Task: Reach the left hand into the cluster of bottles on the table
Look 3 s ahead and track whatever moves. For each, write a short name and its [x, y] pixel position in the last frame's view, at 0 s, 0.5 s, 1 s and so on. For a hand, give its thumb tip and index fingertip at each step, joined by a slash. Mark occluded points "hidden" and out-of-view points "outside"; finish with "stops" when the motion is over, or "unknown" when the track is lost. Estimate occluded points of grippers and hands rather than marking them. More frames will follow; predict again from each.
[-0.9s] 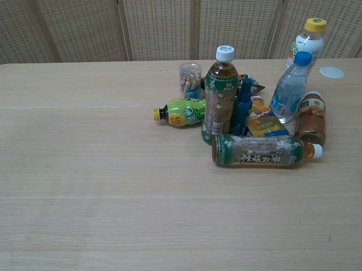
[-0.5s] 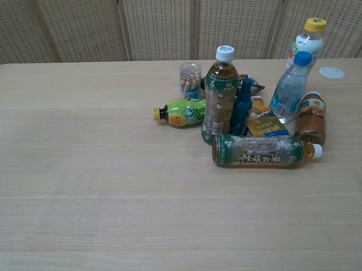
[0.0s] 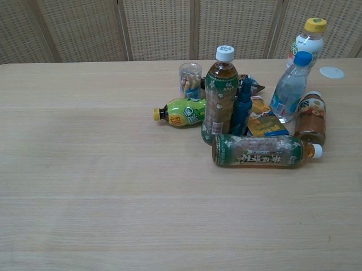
jasmine tea bottle with white cap: [219, 97] [219, 97] [219, 97] [219, 97] [218, 90] [212, 61] hidden
robot hand: outside [122, 86]/[136, 38] [169, 95]/[174, 50] [220, 100]/[217, 64] [239, 87]/[232, 66] [234, 51]/[224, 33] outside

